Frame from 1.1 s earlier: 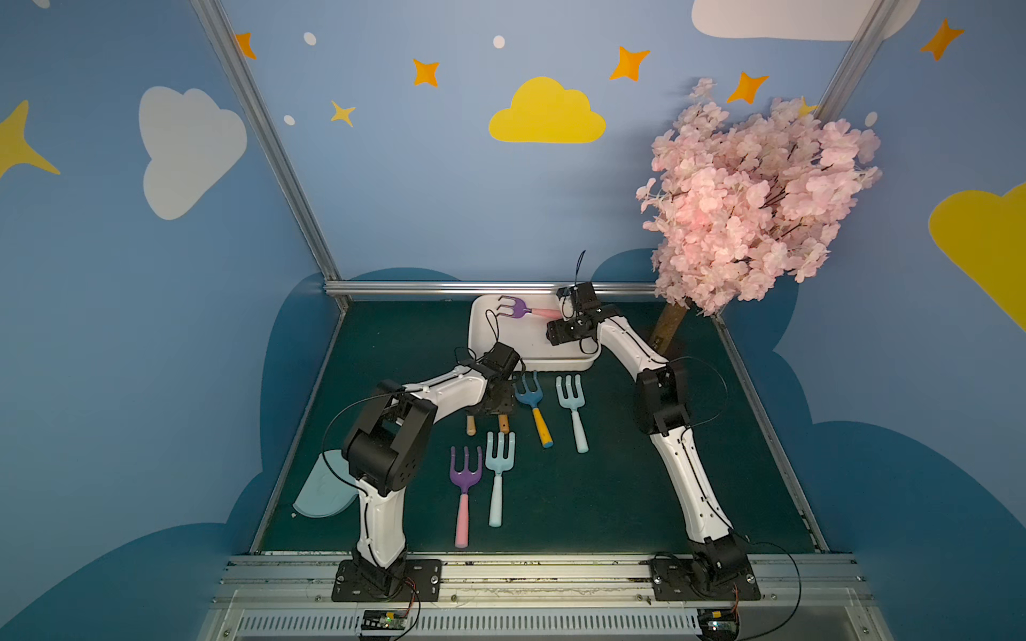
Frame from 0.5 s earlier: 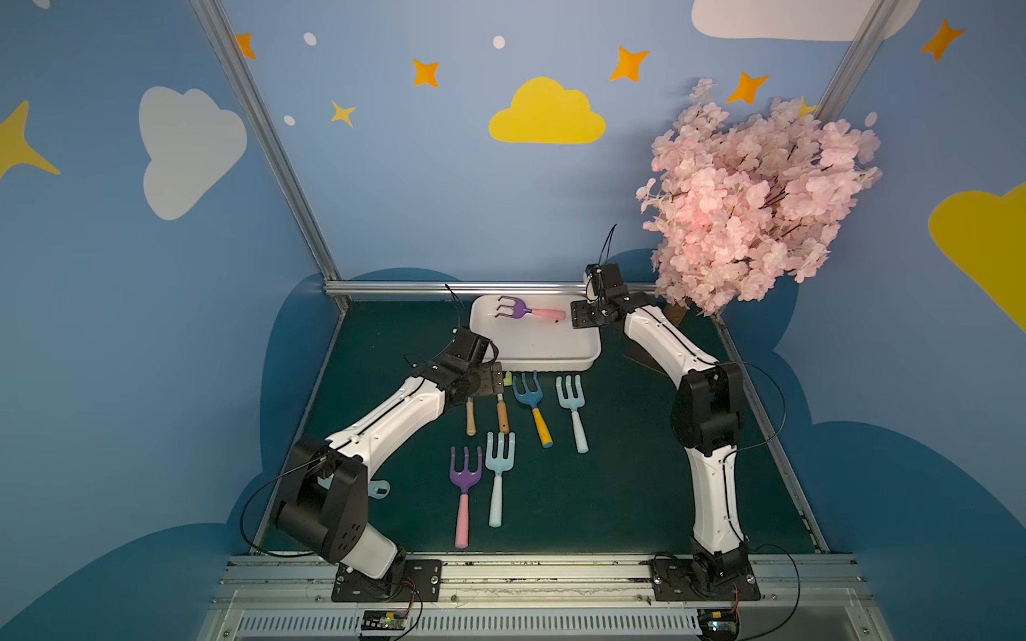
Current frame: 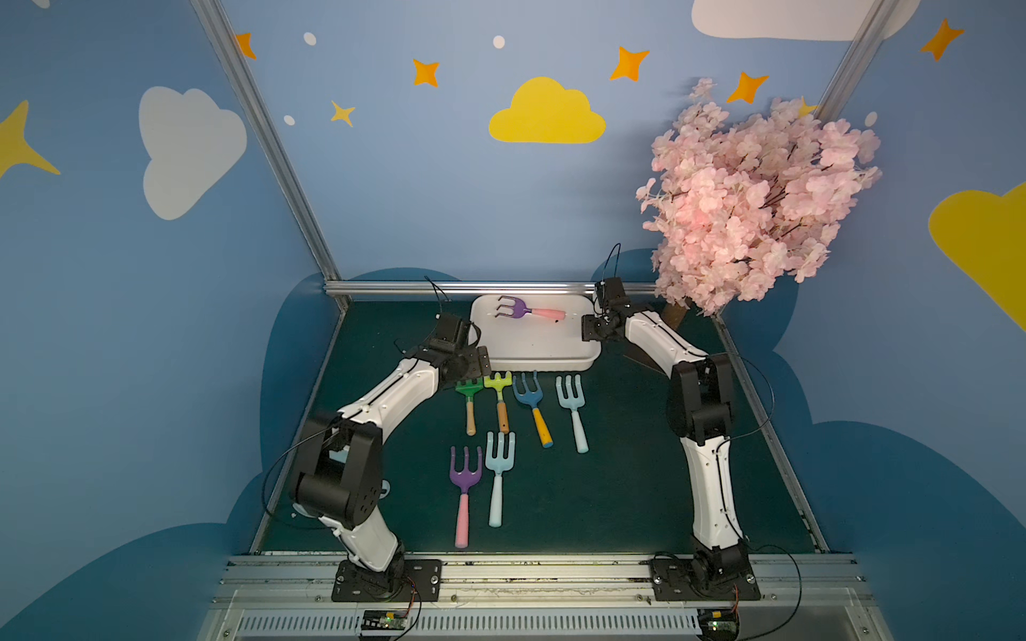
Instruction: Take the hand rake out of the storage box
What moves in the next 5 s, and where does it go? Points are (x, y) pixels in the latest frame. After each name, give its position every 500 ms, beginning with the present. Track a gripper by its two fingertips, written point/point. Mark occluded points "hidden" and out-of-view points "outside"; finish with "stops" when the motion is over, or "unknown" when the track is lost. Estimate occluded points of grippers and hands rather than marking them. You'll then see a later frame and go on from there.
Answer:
purple hand rake with pink handle: (527, 309) (527, 309) (527, 309) (527, 309) (534, 311) (537, 348) (540, 386) (546, 421) (557, 452) (569, 483) (561, 488)
left gripper: (483, 362)/(484, 373) (510, 306)/(511, 316) (507, 308)/(508, 317) (505, 306)/(507, 314) (508, 309)/(510, 314) (511, 339)/(510, 345) (513, 370)/(511, 376) (511, 388)/(508, 396) (503, 390)/(500, 402) (494, 391)/(492, 408) (489, 392)/(487, 409)
right gripper: (583, 324)/(585, 338) (579, 324)/(580, 337) (579, 327)/(582, 340) (582, 329)/(585, 341) (583, 335)/(587, 348) (577, 367)/(576, 379) (570, 399)/(566, 409) (568, 430)/(561, 439) (574, 458)/(566, 468) (579, 486)/(571, 496) (570, 491)/(561, 499)

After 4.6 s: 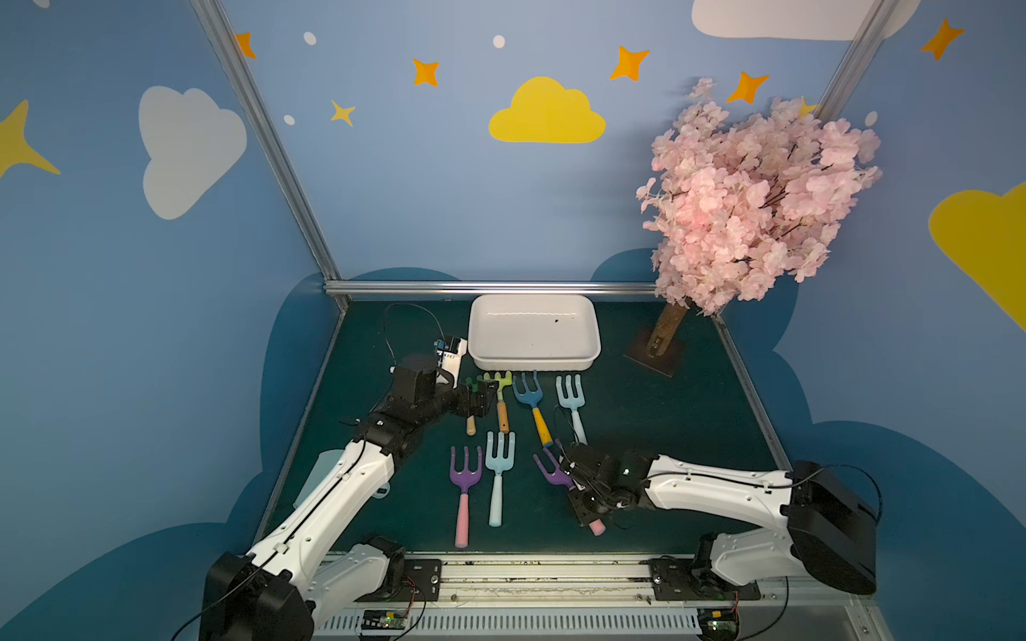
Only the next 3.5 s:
purple hand rake with pink handle: (571, 489) (558, 487) (545, 486) (539, 486) stops
left gripper: (492, 391)/(491, 409) (488, 392)/(487, 409) (484, 394)/(483, 410) (483, 394)/(481, 410) (482, 397)/(480, 413) (479, 401)/(477, 417) (453, 411)/(452, 426) (431, 414)/(431, 428)
right gripper: (580, 492)/(572, 502) (567, 491)/(558, 499) (554, 491)/(544, 496) (547, 491)/(538, 496) (544, 495)/(534, 500) (543, 498)/(530, 504) (595, 448)/(589, 459) (643, 411)/(641, 425)

